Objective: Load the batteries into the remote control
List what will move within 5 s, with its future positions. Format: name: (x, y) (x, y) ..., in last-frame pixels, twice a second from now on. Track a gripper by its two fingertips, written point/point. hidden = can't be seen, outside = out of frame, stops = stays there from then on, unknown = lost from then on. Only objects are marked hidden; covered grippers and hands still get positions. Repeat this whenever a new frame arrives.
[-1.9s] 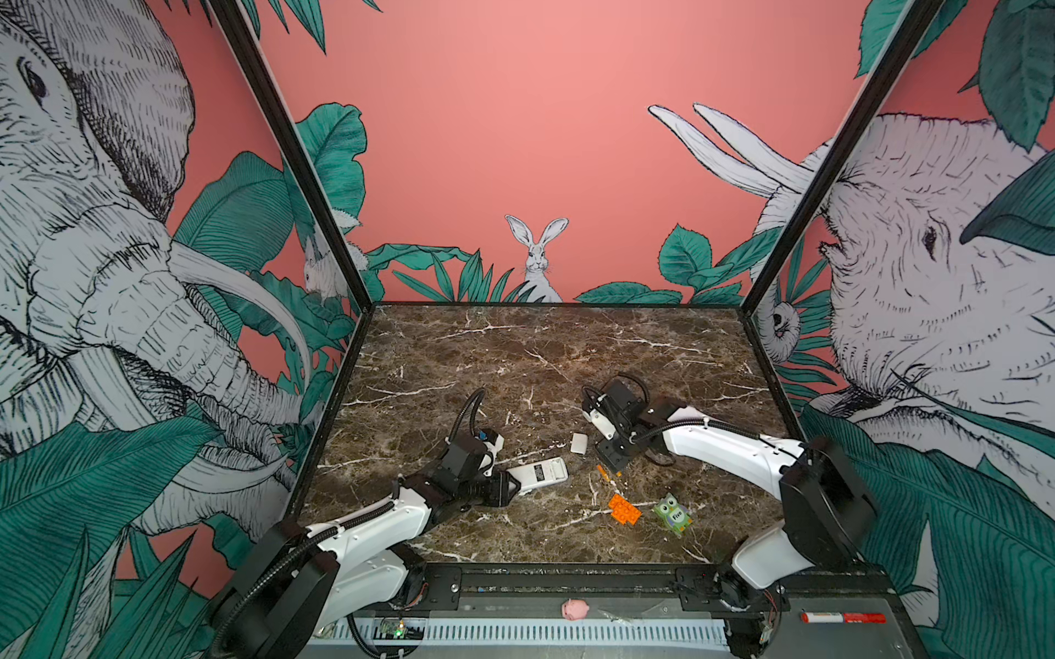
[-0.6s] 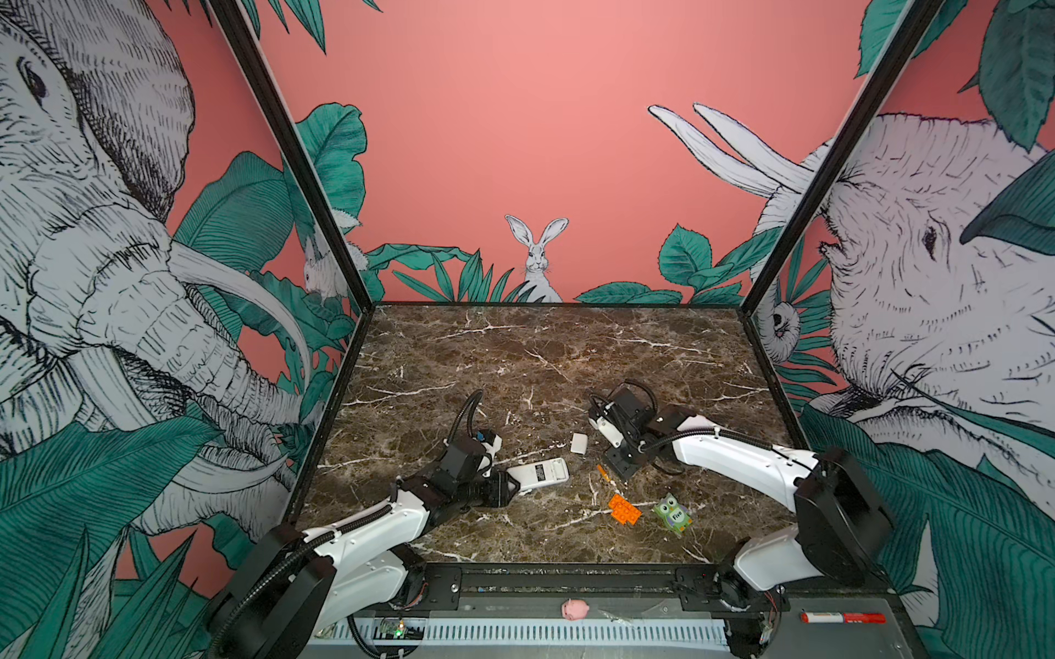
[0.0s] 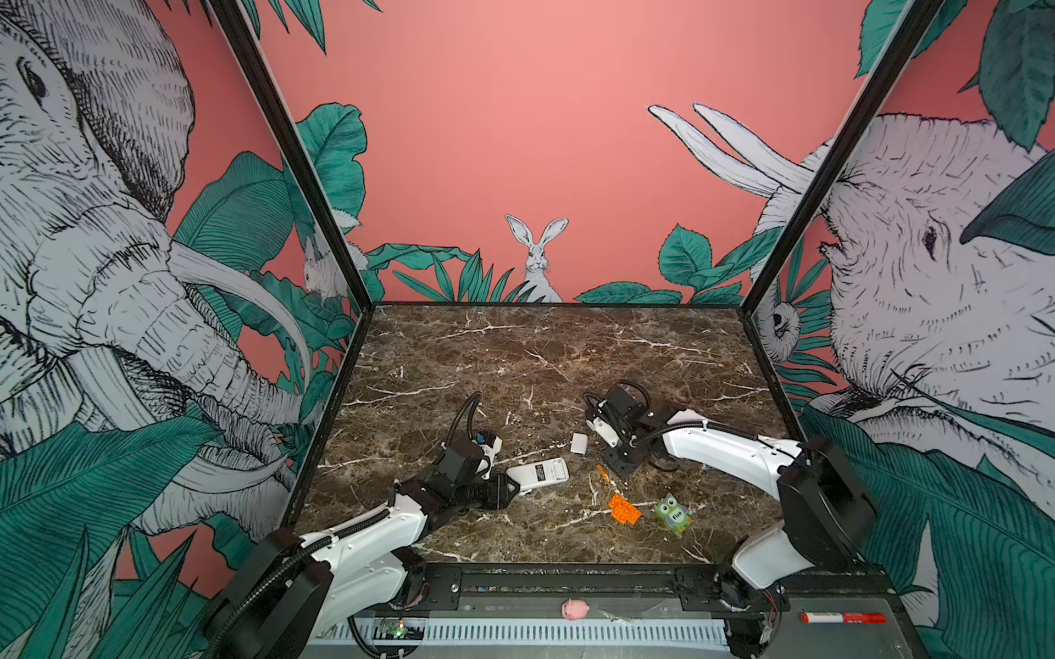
right gripper: (612, 473)/(622, 478) (608, 473)/(618, 478) (605, 471)/(615, 476) (597, 468)/(607, 473) (590, 465)/(598, 469) (582, 464)/(590, 467) (572, 468)/(580, 471) (563, 471)/(570, 475) (556, 475)/(562, 478) stops

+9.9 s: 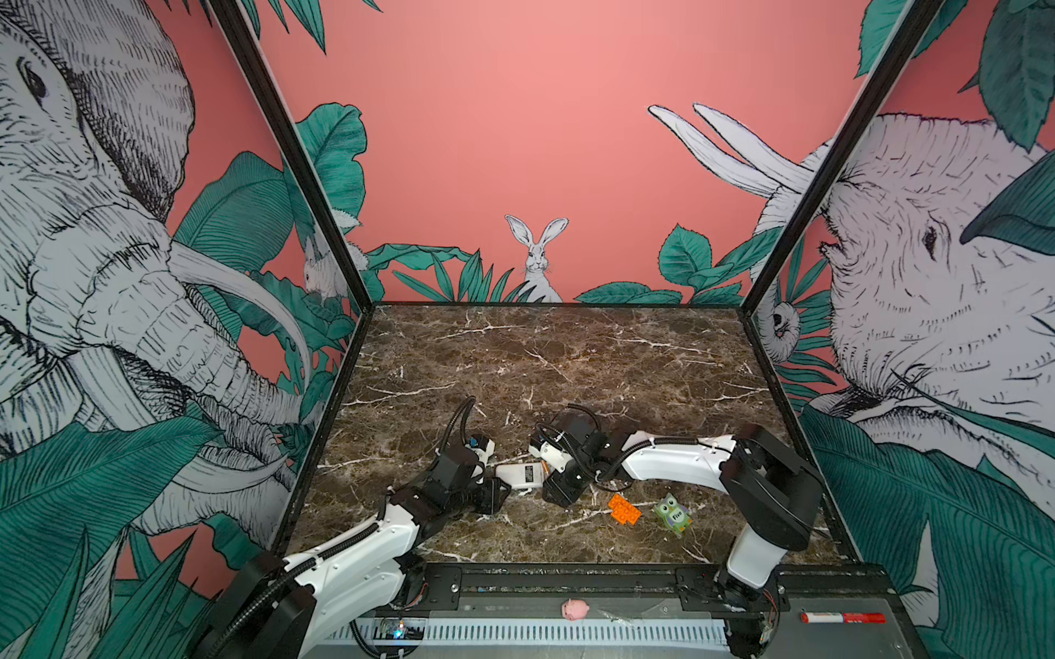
right gripper: (544, 479)/(552, 483) (546, 491)/(556, 494) (562, 468)/(572, 471) (555, 457)/(565, 459) (547, 469)/(557, 470) stops

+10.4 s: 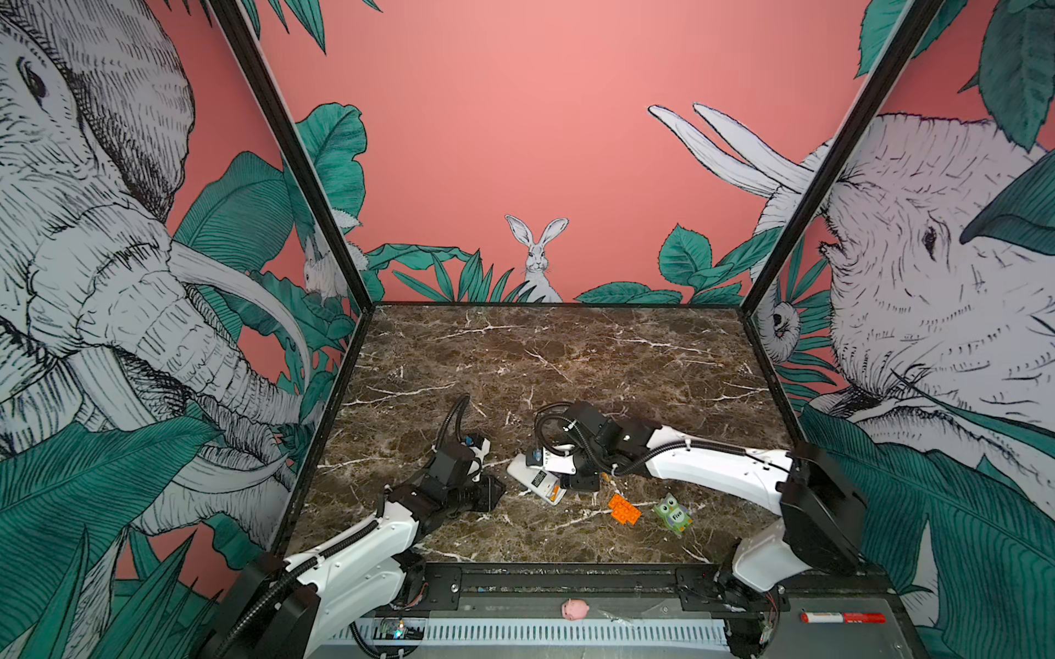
white remote control: (536, 479) (536, 479) (536, 479) (534, 479) (529, 479) (523, 475) (517, 469) (515, 448) hidden hidden hidden
orange battery: (554, 493) hidden hidden hidden hidden hidden hidden (529, 451) hidden (541, 483) (542, 493)
left gripper: (506, 488)/(499, 476) (503, 484)/(498, 473) (503, 483)/(498, 471) (510, 480)/(505, 467) (515, 478)/(512, 464) (516, 475)/(516, 461) (513, 471)/(515, 457) (516, 460)/(523, 446) (525, 468)/(535, 456) (530, 476)/(541, 464) (511, 469)/(521, 455)
right gripper: (565, 484)/(575, 488) (537, 494)/(547, 501) (536, 493)/(546, 499) (539, 494)/(549, 499) (538, 495)/(548, 497) (533, 493)/(542, 493) (533, 495)/(543, 498) (558, 490)/(567, 497) (573, 486)/(583, 495) (577, 489)/(587, 497) (568, 493)/(578, 500)

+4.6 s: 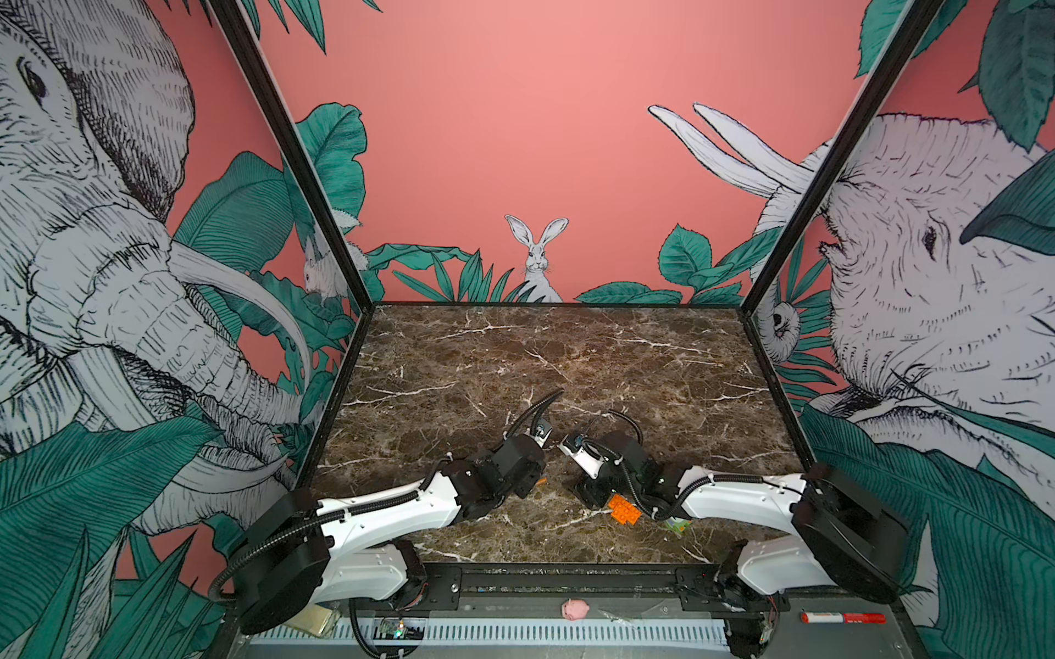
white remote control: hidden hidden hidden hidden (500, 471) (524, 482) (538, 489) stops
left gripper: (531, 478)/(542, 465) (506, 466)/(516, 453) (500, 469)/(508, 456) (495, 471)/(501, 458) (499, 477)/(505, 464) (520, 487)/(528, 476) (530, 493)/(538, 483) (524, 495)/(532, 483) stops
right gripper: (577, 489)/(587, 498) (565, 494)/(575, 501) (558, 497)/(568, 501) (550, 499)/(560, 501) (559, 505)/(569, 505) (583, 508)/(592, 508) (585, 505)/(595, 505) (585, 502)/(595, 502) (585, 499)/(595, 500) stops

